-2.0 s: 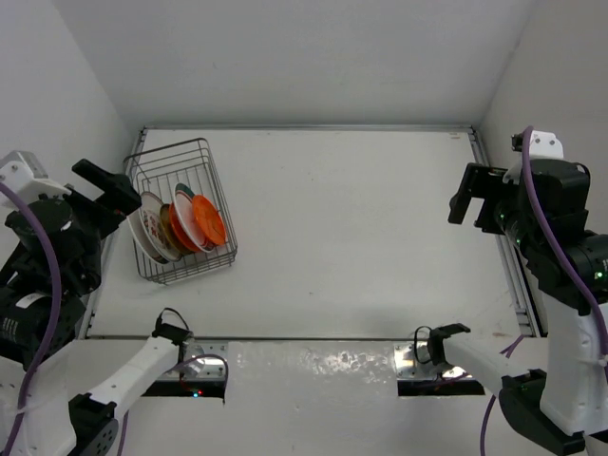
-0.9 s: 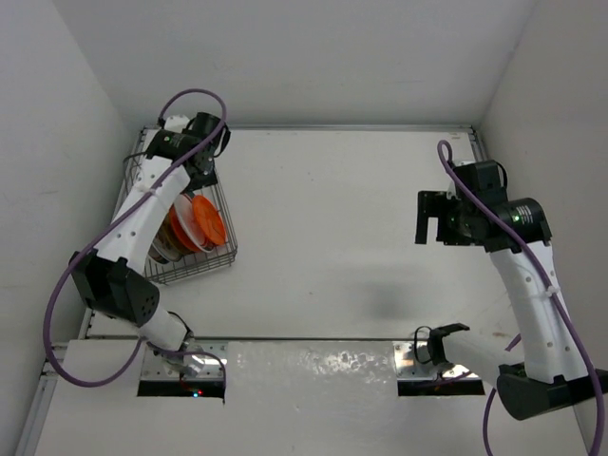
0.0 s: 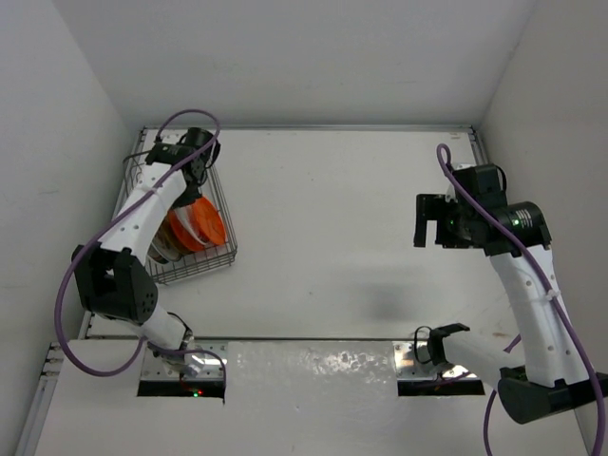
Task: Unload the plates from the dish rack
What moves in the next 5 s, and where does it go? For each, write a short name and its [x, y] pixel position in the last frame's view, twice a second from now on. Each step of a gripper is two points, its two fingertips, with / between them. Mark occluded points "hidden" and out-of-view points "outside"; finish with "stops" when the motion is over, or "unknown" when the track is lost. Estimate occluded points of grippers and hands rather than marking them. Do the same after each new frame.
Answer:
white plate with teal and red rim: [189, 214] [224, 184] [266, 157] [304, 159] [338, 167] [350, 176] stops
white plate with red characters: [160, 226] [160, 226] [160, 226] [160, 226] [160, 226] [160, 226] [160, 226] [160, 226] [160, 226] [151, 213] [143, 188]
robot's left gripper: [172, 207]/[174, 207] [144, 176]/[146, 175] [225, 148]/[226, 147] [269, 167]/[270, 166] [214, 176]/[246, 159] [143, 189]/[183, 168] [120, 216]/[152, 200] [139, 217]/[155, 211] [138, 230]/[147, 227] [133, 216]/[136, 215] [118, 186]/[120, 185]
robot's right gripper: [416, 239]/[458, 240] [404, 232]/[443, 233] [349, 177]/[374, 187] [325, 165]/[334, 170] [367, 165]/[367, 166] [365, 175]/[377, 186] [390, 202]/[419, 219] [370, 229]/[401, 241] [366, 225]/[396, 237] [364, 223]/[394, 236] [350, 201]/[377, 216]

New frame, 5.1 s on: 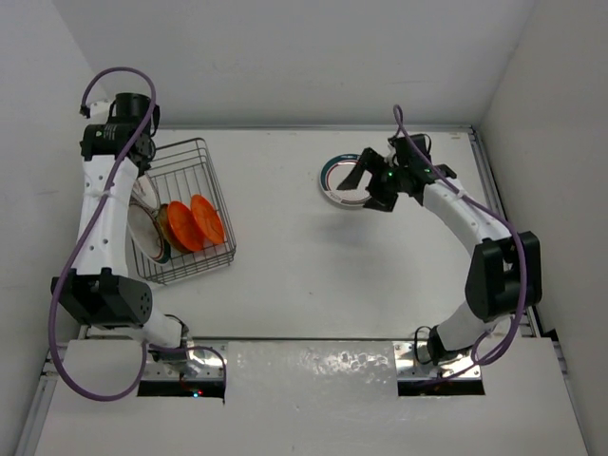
white plate with red characters: [141, 180] [224, 154] [255, 171] [257, 168] [298, 167] [367, 176] [360, 181] [354, 180] stops
robot's left gripper: [119, 180]/[121, 179] [197, 165]/[199, 164] [230, 181]/[231, 180] [233, 177]/[234, 176] [207, 189]/[232, 169] [131, 192]/[168, 172] [93, 216]/[131, 193] [93, 223]/[132, 200] [108, 222]/[141, 206] [122, 238]/[135, 232] [128, 233]/[130, 232]
robot's right gripper: [338, 188]/[362, 204] [270, 155]/[284, 172] [278, 159]/[296, 171] [288, 162]/[303, 170] [319, 180]/[320, 181] [389, 178]/[389, 179] [377, 172]/[394, 187] [368, 187]/[390, 203] [361, 171]/[389, 184] [348, 209]/[377, 216] [344, 204]/[372, 211]

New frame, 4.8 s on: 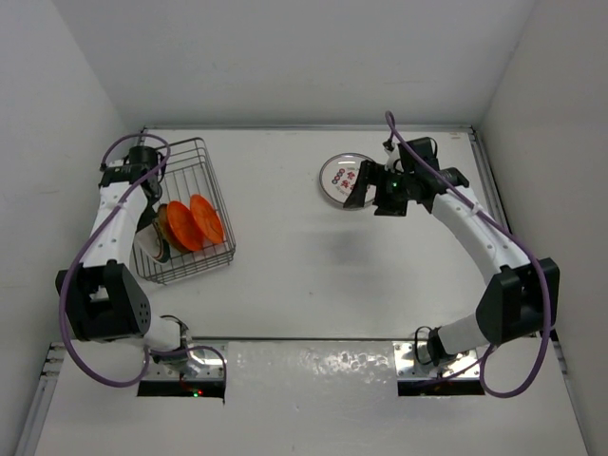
white plate with teal and red rim: [148, 230] [132, 203] [121, 161] [224, 161] [258, 170] [329, 168] [359, 180] [355, 179] stops
robot's left gripper: [128, 233]/[130, 233] [111, 208]/[113, 207] [97, 165]/[99, 164] [217, 179]/[218, 177] [233, 187]/[234, 186] [192, 177]/[219, 158] [161, 186]/[195, 168] [142, 198]/[178, 179] [137, 213]/[173, 193] [136, 222]/[167, 208] [182, 208]/[202, 198]
robot's right gripper: [345, 205]/[374, 212] [343, 203]/[371, 212] [321, 180]/[339, 192] [287, 145]/[307, 157] [292, 171]/[293, 171] [355, 174]/[355, 175] [391, 184]/[392, 184] [377, 176]/[387, 185] [368, 177]/[391, 194] [343, 193]/[375, 196] [353, 227]/[384, 229]

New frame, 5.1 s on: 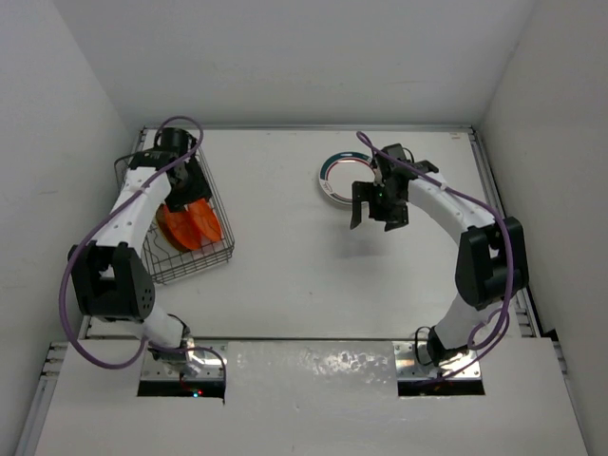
small orange plate: [204, 218] [204, 218] [202, 195] [235, 162] [268, 176] [292, 207] [309, 226] [313, 231] stops
small orange plate: [182, 225] [182, 225] [182, 225] [182, 225] [182, 225] [182, 225] [182, 225] [182, 225] [183, 225] [184, 224] [173, 187]
robot's left gripper: [186, 209]/[205, 200] [189, 211]/[192, 210] [173, 182]/[175, 182] [219, 161]/[220, 161] [249, 183]/[251, 182] [168, 196]/[203, 179] [140, 219]/[175, 207] [155, 219]/[177, 214] [162, 218]/[177, 215] [167, 219]/[169, 219] [153, 184]/[154, 184]
robot's right gripper: [353, 227]/[384, 229] [352, 222]/[384, 224] [349, 216]/[381, 219] [300, 175]/[320, 186] [292, 172]/[294, 173] [312, 200]/[313, 200] [326, 227]/[347, 231] [354, 228]/[384, 230] [357, 243]/[386, 245] [356, 244]/[385, 245] [345, 231]/[374, 235]

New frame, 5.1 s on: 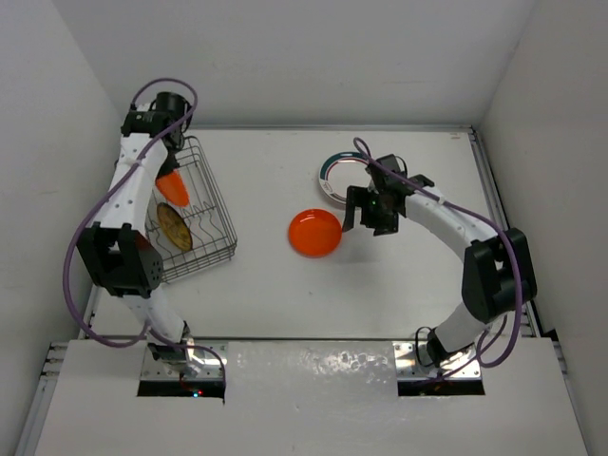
small orange plate: [171, 182] [219, 163] [264, 178] [305, 202] [322, 230] [314, 231] stops
yellow-brown patterned plate: [174, 227] [174, 227] [174, 227] [174, 227] [174, 227] [174, 227] [173, 227] [169, 229] [157, 169] [252, 165] [297, 188]
robot's left gripper: [152, 179]/[154, 178] [229, 160]/[230, 159] [257, 180]/[258, 179] [174, 182]/[209, 164] [130, 214]/[168, 197] [134, 219]/[171, 206] [154, 227]/[169, 223] [155, 227]/[158, 226] [138, 174]/[140, 173] [252, 190]/[254, 189] [267, 191]/[269, 189]
robot's right gripper: [344, 230]/[373, 233] [303, 168]/[323, 180] [302, 172]/[306, 174] [336, 196]/[336, 197] [339, 218]/[351, 221] [336, 227]/[365, 231] [346, 218]/[378, 219] [348, 223]/[379, 224] [329, 209]/[357, 215] [293, 149]/[312, 160] [309, 177]/[311, 178]

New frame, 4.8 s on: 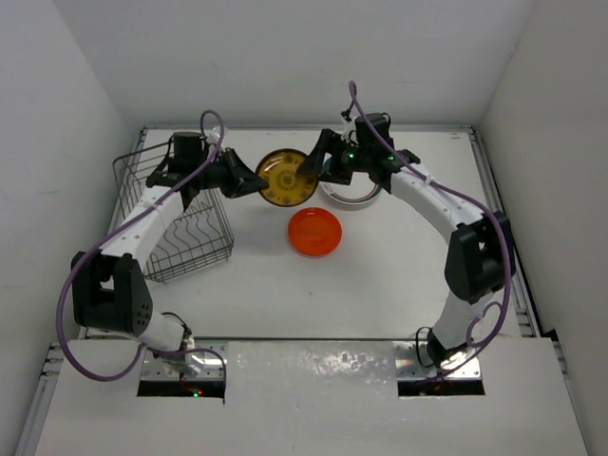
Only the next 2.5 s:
yellow-brown patterned plate: [287, 178] [311, 202] [319, 223] [316, 230] stops
robot's left gripper: [267, 186]/[268, 185] [230, 194]/[257, 177] [173, 190]/[210, 176] [170, 200]/[207, 186] [139, 203]/[178, 184] [129, 225]/[169, 204]
robot's right gripper: [299, 170]/[318, 177] [322, 192]/[323, 193] [344, 222]/[350, 224] [342, 222]/[373, 224] [426, 207]/[471, 204] [454, 239]/[502, 237]

